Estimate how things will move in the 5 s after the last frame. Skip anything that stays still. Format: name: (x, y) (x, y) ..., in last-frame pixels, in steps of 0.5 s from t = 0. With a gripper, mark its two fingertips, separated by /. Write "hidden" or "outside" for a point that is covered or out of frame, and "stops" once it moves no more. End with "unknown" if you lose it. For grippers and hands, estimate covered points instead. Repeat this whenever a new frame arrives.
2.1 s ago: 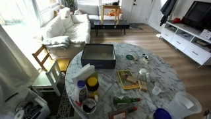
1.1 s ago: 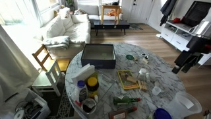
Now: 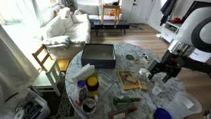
green hot sauce bottle: (125, 100) (125, 100) (125, 100) (125, 100) (125, 100) (125, 100) (125, 100) (125, 100) (124, 100) (124, 99) (125, 96)
gripper: (163, 82)/(150, 79) (163, 83)/(149, 80) (164, 96)/(147, 91) (160, 103)/(144, 95) (155, 105)/(140, 96) (146, 106)/(134, 94) (143, 105)/(133, 94) (140, 104)/(135, 96) (140, 102)/(135, 94) (137, 99)/(135, 95) (137, 98)/(135, 95)

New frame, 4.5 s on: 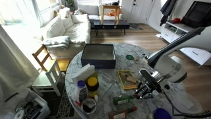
green hot sauce bottle: (124, 99) (125, 96) (126, 93) (128, 90) (131, 89) (131, 90) (132, 87) (135, 87) (136, 87) stops
gripper: (137, 99)/(135, 95) (137, 98)/(135, 95) (138, 92)/(136, 90) (141, 86)/(139, 84) (144, 83)/(141, 80) (142, 82)/(140, 79) (143, 78)/(140, 76) (146, 77)/(142, 75) (146, 76)/(142, 74) stops

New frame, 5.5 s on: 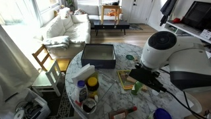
green hot sauce bottle: (137, 87) (138, 87) (138, 87) (138, 87) (138, 87) (138, 87) (138, 87) (138, 87) (138, 87) (135, 84) (129, 78)
gripper: (146, 75)/(142, 73) (146, 75)/(142, 73) (150, 76)/(139, 71) (152, 81)/(137, 77) (150, 78)/(135, 75) (150, 77)/(135, 74) (151, 78)/(136, 76) (148, 81)/(139, 80) (147, 80)/(138, 79) (144, 81)/(139, 80) (138, 74)/(133, 73)

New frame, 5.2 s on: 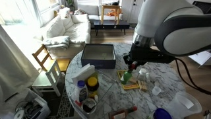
green hot sauce bottle: (127, 76) (121, 69) (116, 62) (110, 60) (105, 65) (104, 68) (103, 74) (103, 78) (103, 83) (103, 86) (103, 88)
gripper: (134, 68)/(129, 68) (132, 62)/(127, 62) (128, 53)/(123, 53) (117, 50)/(112, 50) (114, 54)/(109, 55) (113, 57)/(108, 59) (109, 62)/(106, 65) (110, 63)/(106, 66) (106, 72)/(103, 75) (105, 75)/(102, 79) (105, 78)/(102, 82)

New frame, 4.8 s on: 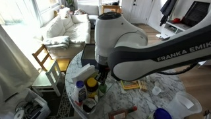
gripper: (105, 78)/(102, 81) (106, 75)/(100, 83) (112, 63)/(102, 71) (128, 64)/(115, 69) (136, 76)/(122, 79) (139, 78)/(125, 80) (148, 93)/(133, 93) (149, 105)/(133, 101) (149, 105)/(133, 101) (147, 108)/(131, 102) (145, 111)/(131, 104)

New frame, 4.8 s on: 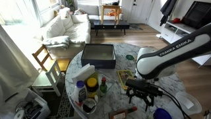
red hot sauce bottle: (121, 113) (121, 113) (121, 113) (121, 113) (121, 113) (121, 114) (123, 116) (125, 111) (126, 104) (127, 96) (125, 93)
gripper: (146, 110)/(131, 103) (144, 112)/(131, 104) (142, 113)/(131, 106) (139, 113)/(130, 106) (137, 111)/(129, 105) (136, 111)/(129, 106) (134, 110)/(130, 107) (135, 107)/(131, 104) (136, 93)/(132, 91) (135, 83)/(131, 82) (133, 82)/(129, 81)

